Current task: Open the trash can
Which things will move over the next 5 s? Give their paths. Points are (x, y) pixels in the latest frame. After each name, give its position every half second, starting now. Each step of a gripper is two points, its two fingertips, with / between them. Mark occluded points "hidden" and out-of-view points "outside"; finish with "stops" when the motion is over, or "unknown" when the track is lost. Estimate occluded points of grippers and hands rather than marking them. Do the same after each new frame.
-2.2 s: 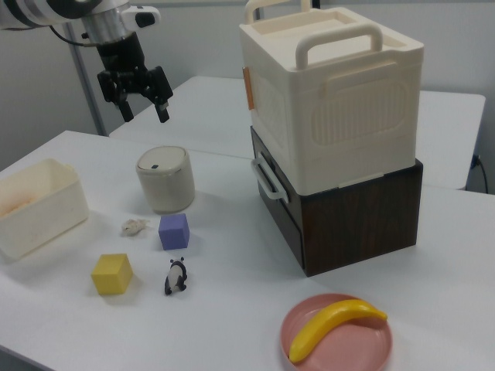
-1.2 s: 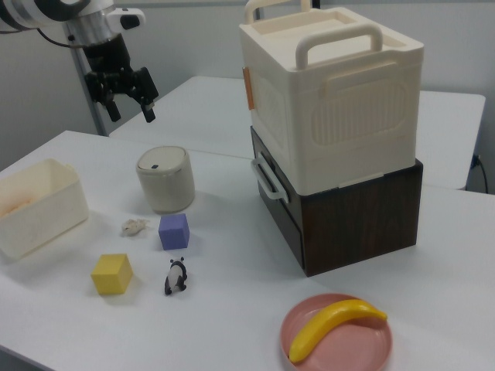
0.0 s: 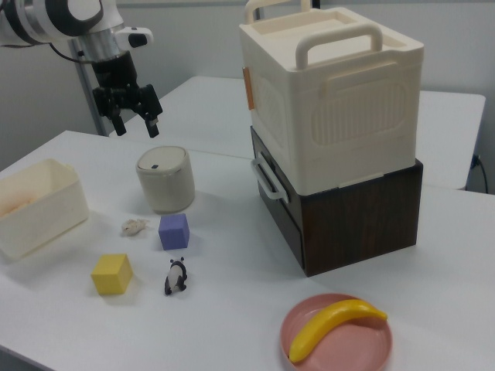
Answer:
gripper: (154, 136)/(124, 135) (154, 138)/(124, 137) (155, 140)/(125, 139) (161, 143)/(131, 145) (155, 143)/(140, 144) (146, 140)/(146, 140) (150, 129)/(150, 129) (155, 139)/(154, 139) (153, 147)/(153, 147) (153, 162)/(153, 162) (159, 168)/(159, 168)

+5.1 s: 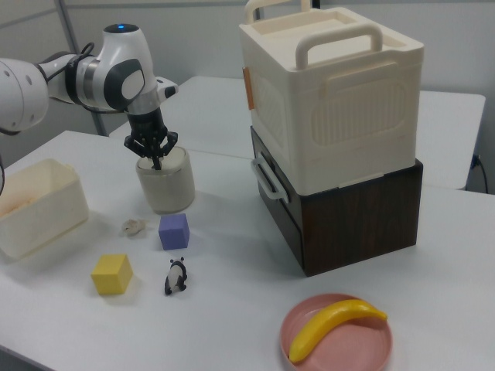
white trash can lid: (162, 158) (161, 159) (160, 160) (159, 160) (159, 158) (161, 151) (162, 142) (164, 133) stops
gripper: (160, 169)/(159, 169) (162, 165)/(161, 165) (153, 165)/(152, 165) (150, 165)/(150, 165) (151, 164)/(151, 164) (153, 148)/(153, 148) (149, 112)/(149, 112) (136, 100)/(136, 100) (131, 120)/(130, 120) (144, 122)/(121, 120) (145, 117)/(109, 114)

